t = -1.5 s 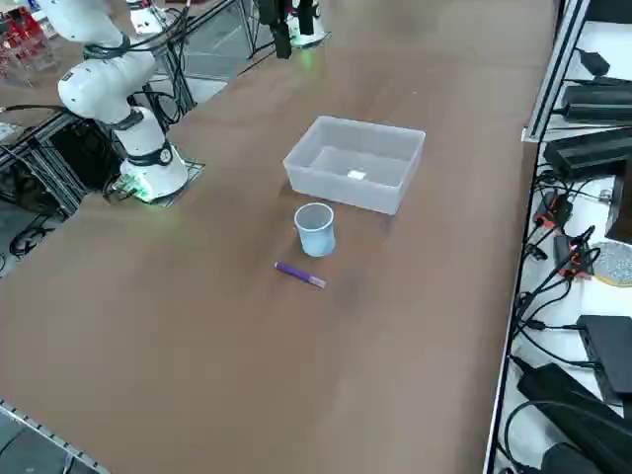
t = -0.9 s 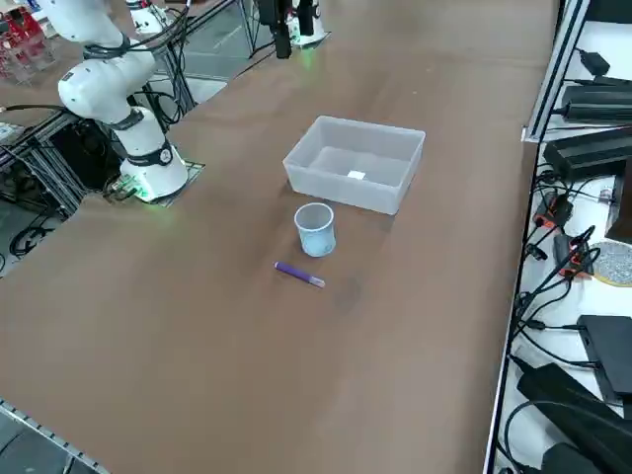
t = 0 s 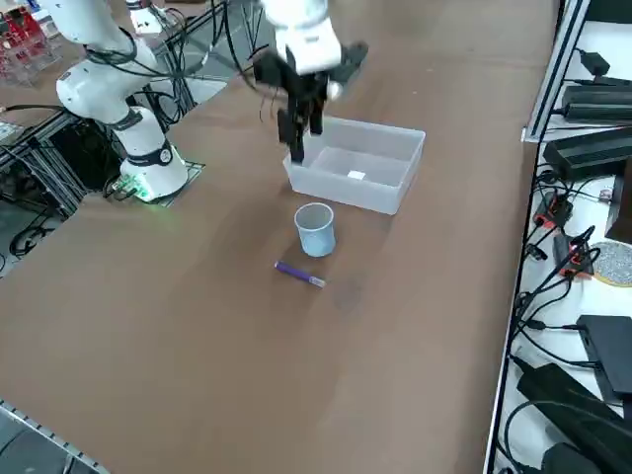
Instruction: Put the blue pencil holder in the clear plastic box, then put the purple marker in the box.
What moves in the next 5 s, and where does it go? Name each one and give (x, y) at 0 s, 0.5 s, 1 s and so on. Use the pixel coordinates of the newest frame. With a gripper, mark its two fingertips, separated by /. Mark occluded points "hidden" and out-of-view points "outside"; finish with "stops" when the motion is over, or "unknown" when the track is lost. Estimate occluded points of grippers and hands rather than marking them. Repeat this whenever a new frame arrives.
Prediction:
blue pencil holder cup: (315, 230) (315, 230) (315, 230) (315, 230) (316, 229) (318, 227) (328, 192) (340, 161) (355, 143) (370, 124) (368, 134)
gripper: (297, 160)/(316, 133) (299, 212)/(314, 185) (300, 234)/(312, 208) (303, 245)/(313, 223) (306, 245)/(313, 229) (312, 237)/(313, 235) (313, 221)/(314, 219) (336, 159)/(337, 157) (357, 134)/(358, 132) (365, 132)/(366, 131) (362, 145)/(362, 143)

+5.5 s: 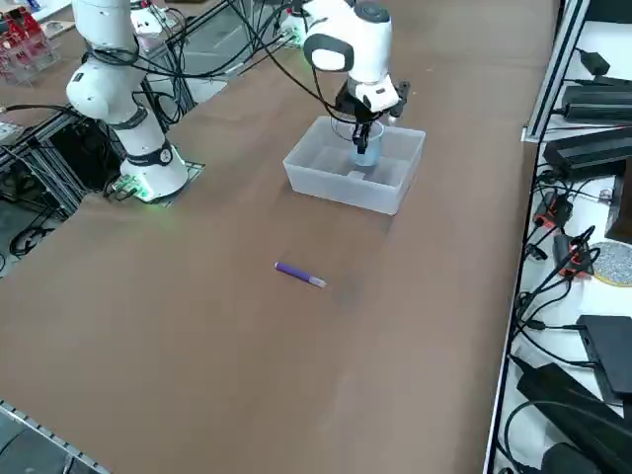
gripper: (362, 151)/(363, 150) (361, 157)/(362, 153) (359, 162)/(365, 147) (362, 150)/(372, 128) (344, 150)/(359, 126) (315, 201)/(330, 175) (296, 254)/(312, 227) (292, 275)/(308, 250) (285, 285)/(300, 261) (288, 287)/(302, 266) (290, 288)/(303, 270)

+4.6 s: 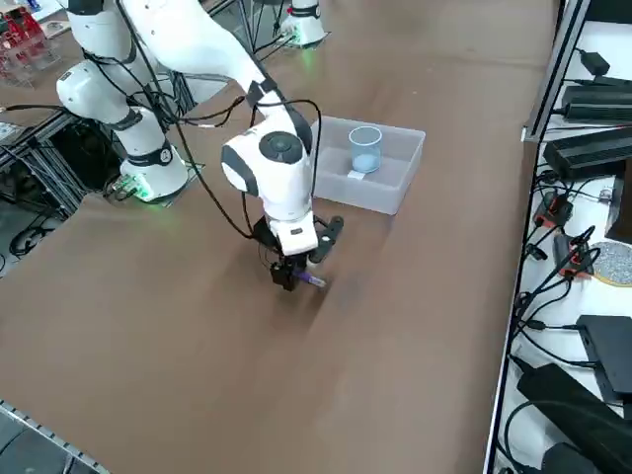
purple marker: (300, 275) (300, 276) (300, 273) (303, 265) (305, 258) (316, 200) (334, 170) (353, 140) (351, 147) (343, 167) hidden
gripper: (289, 288)/(302, 267) (291, 288)/(303, 270) (298, 280)/(301, 276) (298, 280)/(301, 276) (303, 264)/(306, 260) (314, 208)/(317, 203) (344, 143)/(347, 139) (356, 132)/(358, 128) (352, 158)/(354, 155) (341, 172)/(343, 169) (341, 180)/(343, 177)

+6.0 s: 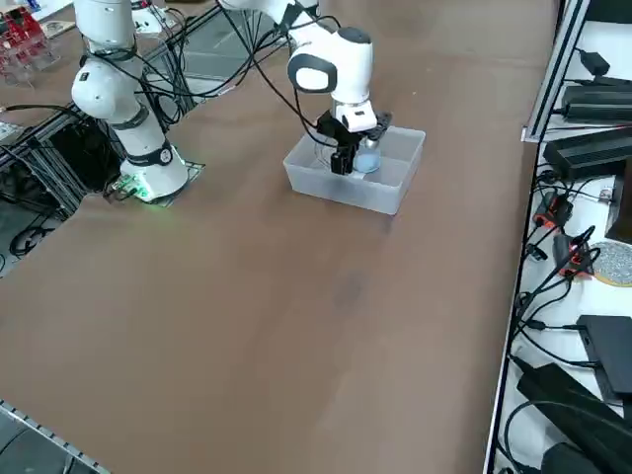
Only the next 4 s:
gripper: (340, 185)/(348, 174) (350, 176)/(356, 167) (355, 143)/(362, 133) (346, 115)/(360, 97) (341, 98)/(358, 75) (332, 77)/(350, 54) (313, 53)/(333, 29) (289, 55)/(312, 32) (285, 52)/(307, 31)

